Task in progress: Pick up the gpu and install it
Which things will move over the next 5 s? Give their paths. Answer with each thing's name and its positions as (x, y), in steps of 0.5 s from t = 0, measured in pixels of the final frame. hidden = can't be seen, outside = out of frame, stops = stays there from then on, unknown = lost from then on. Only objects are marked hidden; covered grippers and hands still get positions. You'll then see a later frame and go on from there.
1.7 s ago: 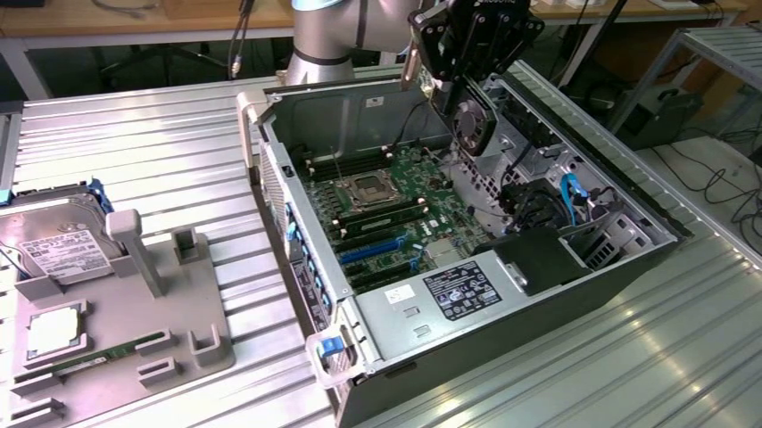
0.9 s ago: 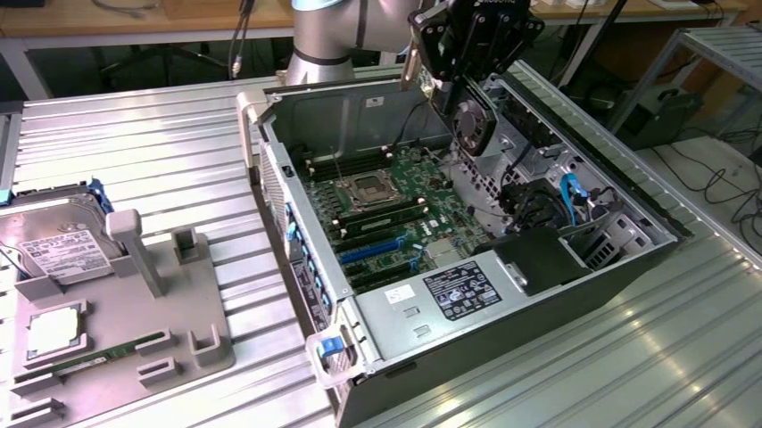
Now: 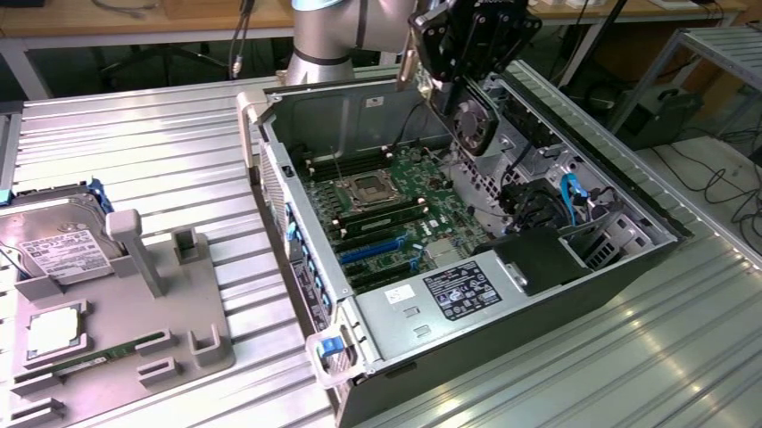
green graphics card with black fan: (450, 100) (449, 99) (446, 99) (445, 98) (443, 97) (442, 96) (441, 96) stops

